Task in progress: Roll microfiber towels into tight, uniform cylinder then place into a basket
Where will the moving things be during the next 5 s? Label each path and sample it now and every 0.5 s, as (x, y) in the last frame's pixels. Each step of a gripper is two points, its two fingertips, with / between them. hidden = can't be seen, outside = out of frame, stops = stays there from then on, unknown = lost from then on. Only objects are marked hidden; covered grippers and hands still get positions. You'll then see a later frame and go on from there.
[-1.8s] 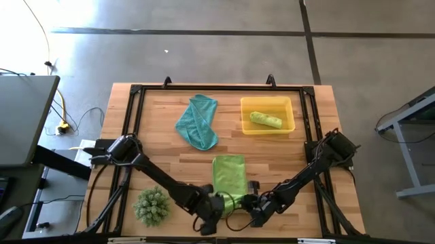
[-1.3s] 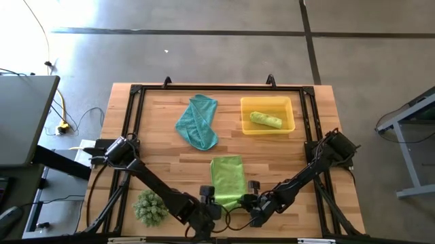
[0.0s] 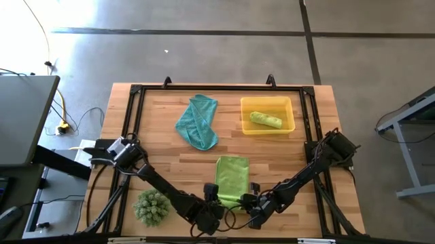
green microfiber towel: (232, 185) (229, 192) (227, 197) (228, 195) stops
robot's left gripper: (219, 200)/(218, 208) (215, 219)/(215, 220) (214, 222)/(215, 223) (213, 219)/(214, 219) (215, 217)/(215, 217) (215, 217)/(215, 218) (215, 217)/(215, 218) (215, 217)/(215, 218) (215, 217)/(215, 218) (216, 219)/(217, 221) (220, 215)/(220, 221)
robot's right gripper: (244, 208)/(244, 208) (244, 214)/(244, 214) (243, 220)/(243, 220) (245, 220)/(245, 216) (250, 227)/(247, 221) (245, 228)/(242, 222) (245, 224)/(241, 215) (246, 230)/(242, 222) (243, 222)/(241, 214) (243, 216)/(241, 209) (245, 212)/(245, 211)

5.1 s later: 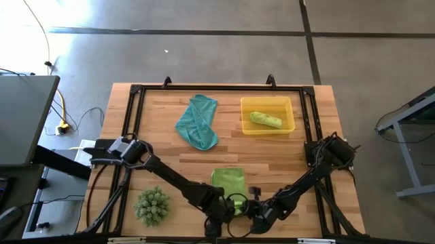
green microfiber towel: (229, 192) (233, 193) (234, 192) (230, 187) (226, 181) (226, 175) (226, 174) (226, 174) (226, 175) (224, 176) (221, 178)
robot's left gripper: (221, 214)/(221, 221) (212, 210)/(211, 217) (195, 191)/(194, 195) (207, 185)/(205, 188) (212, 190)/(210, 195) (210, 193)/(206, 202) (210, 182)/(207, 191) (205, 181)/(204, 186) (207, 186)/(205, 195) (210, 191)/(207, 200) (211, 185)/(209, 192)
robot's right gripper: (246, 212)/(246, 211) (247, 215)/(247, 214) (245, 212)/(245, 212) (239, 200)/(239, 200) (237, 197)/(237, 196) (233, 193)/(234, 192) (233, 194)/(233, 194) stops

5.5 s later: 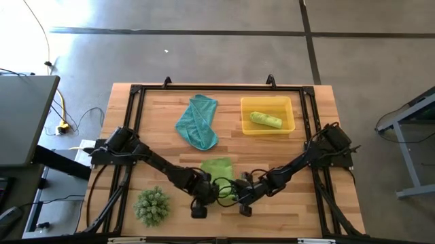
green microfiber towel: (219, 180) (221, 188) (222, 186) (222, 185) (222, 185) (222, 184) (222, 184) (221, 187) (223, 190) stops
robot's right gripper: (233, 200)/(234, 197) (237, 213)/(235, 209) (233, 209)/(231, 203) (236, 207)/(234, 201) (234, 210)/(231, 203) (235, 201)/(233, 195) (236, 204)/(235, 195) (239, 200)/(239, 198) (240, 207)/(240, 206) stops

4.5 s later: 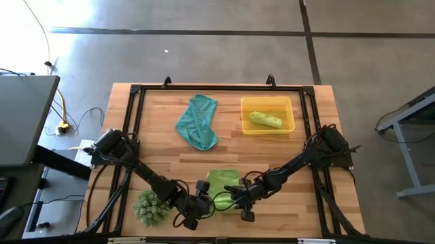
robot's left gripper: (212, 204)/(210, 212) (214, 202)/(211, 210) (212, 206)/(209, 215) (212, 199)/(211, 205) (208, 214)/(208, 215) (213, 207)/(213, 207) (214, 205)/(215, 206) (215, 208)/(215, 209) (212, 209)/(212, 212) (204, 211)/(203, 215) (210, 205)/(209, 212)
robot's right gripper: (237, 206)/(237, 205) (237, 206)/(237, 205) (236, 206)/(235, 204) (235, 209)/(234, 207) (239, 207)/(238, 204) (238, 217)/(237, 214) (237, 215)/(234, 206) (236, 204)/(234, 197) (237, 196)/(236, 191) (235, 200)/(235, 200) (232, 201)/(232, 201)

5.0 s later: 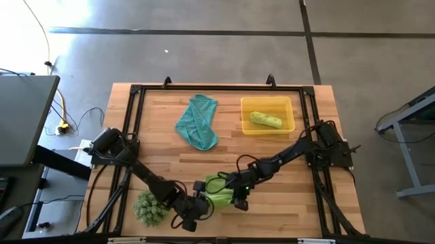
robot's left gripper: (210, 205)/(209, 212) (210, 198)/(209, 206) (206, 202)/(207, 208) (207, 202)/(207, 207) (207, 201)/(208, 207) (206, 201)/(207, 207) (206, 205)/(206, 212) (208, 197)/(207, 204) (205, 189)/(205, 195) (210, 200)/(209, 207) (211, 194)/(210, 201)

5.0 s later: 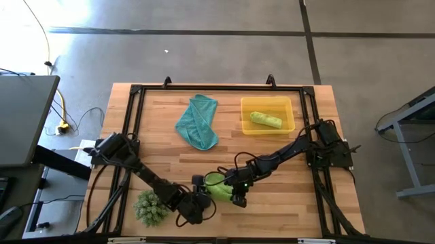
robot's right gripper: (231, 199)/(232, 199) (232, 199)/(232, 199) (233, 201)/(232, 197) (234, 205)/(232, 199) (231, 202)/(229, 196) (231, 197)/(229, 188) (234, 192)/(234, 187) (235, 192)/(235, 187) (234, 201)/(233, 196) (228, 196)/(225, 187) (229, 193)/(228, 187)

